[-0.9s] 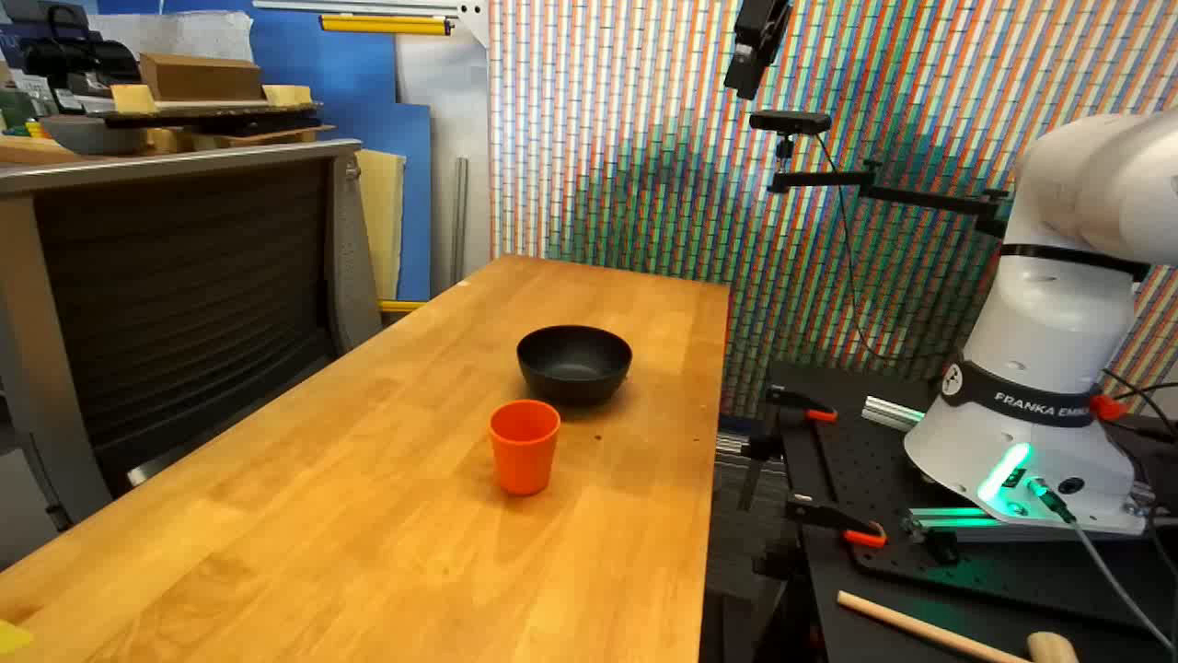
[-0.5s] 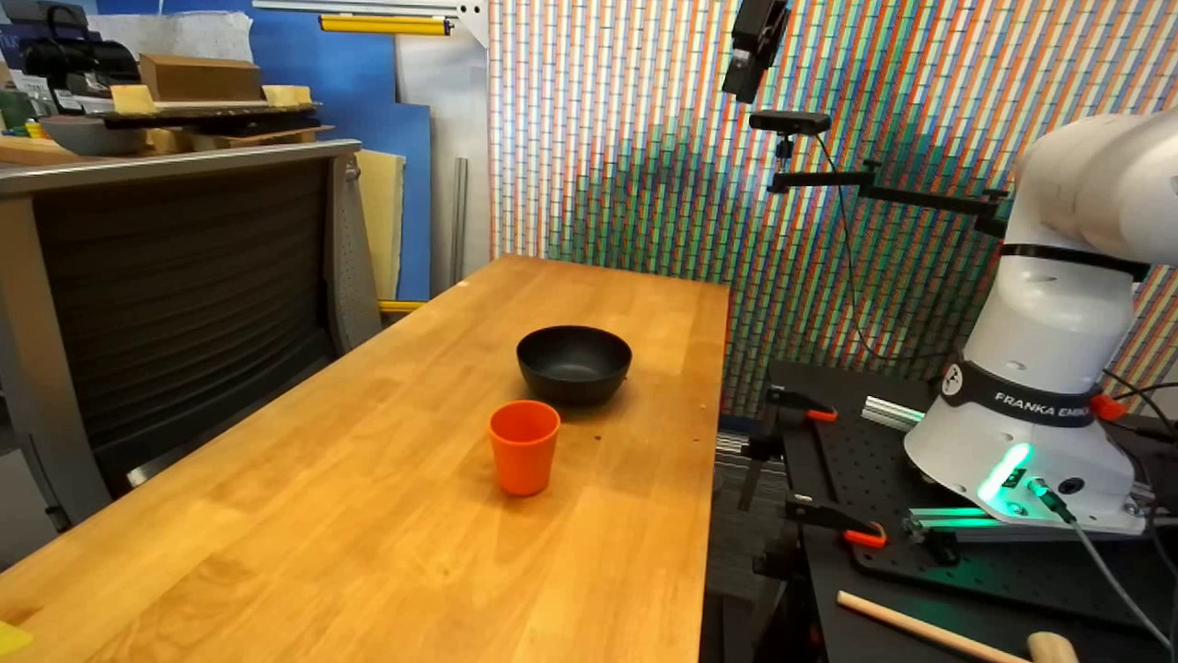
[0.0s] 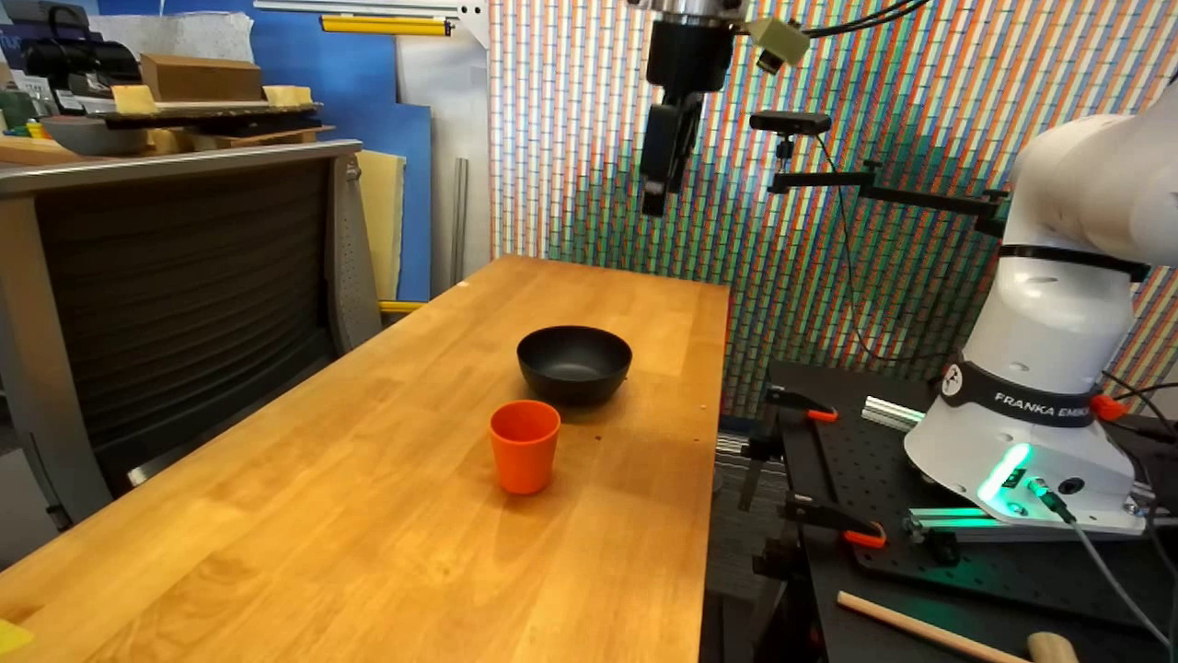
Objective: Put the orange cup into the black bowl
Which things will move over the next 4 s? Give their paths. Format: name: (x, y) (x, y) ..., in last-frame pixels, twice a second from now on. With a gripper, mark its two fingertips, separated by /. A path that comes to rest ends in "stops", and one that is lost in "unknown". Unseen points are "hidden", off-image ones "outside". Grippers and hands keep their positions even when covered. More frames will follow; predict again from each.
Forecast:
orange cup: (525, 446) (525, 446) (522, 444) (523, 442) (531, 401) (561, 324) (600, 317) (593, 355) (595, 355)
gripper: (670, 189)/(653, 211) (601, 301)/(585, 345) (545, 375)/(524, 424) (533, 407)/(517, 433) (550, 388)/(548, 390) (579, 273)/(577, 274) (618, 296)/(616, 297) (610, 338)/(607, 340) (606, 317)/(583, 332)

